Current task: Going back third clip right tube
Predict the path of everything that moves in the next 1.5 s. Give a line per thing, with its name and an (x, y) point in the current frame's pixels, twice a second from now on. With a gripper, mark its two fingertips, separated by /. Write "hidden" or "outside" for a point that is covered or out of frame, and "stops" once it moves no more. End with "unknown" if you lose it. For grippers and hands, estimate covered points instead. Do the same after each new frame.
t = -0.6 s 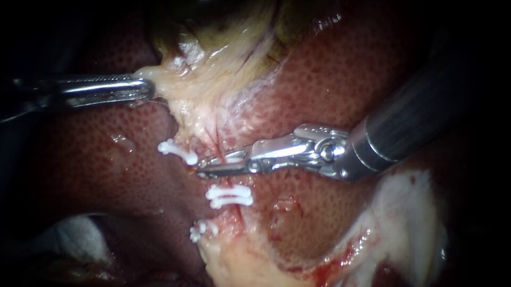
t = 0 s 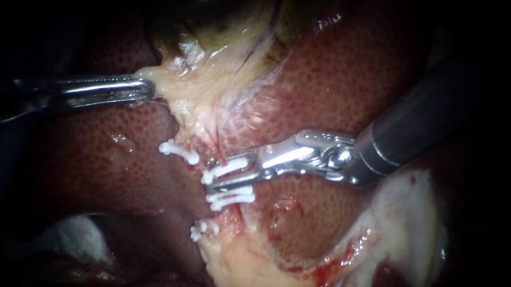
left gripper: (152, 84)/(152, 94) (152, 85)/(152, 95) (155, 87)/(155, 96) (161, 90)/(160, 99)
right gripper: (207, 162)/(206, 189) (230, 155)/(230, 190) (263, 149)/(266, 188) (296, 144)/(300, 187)

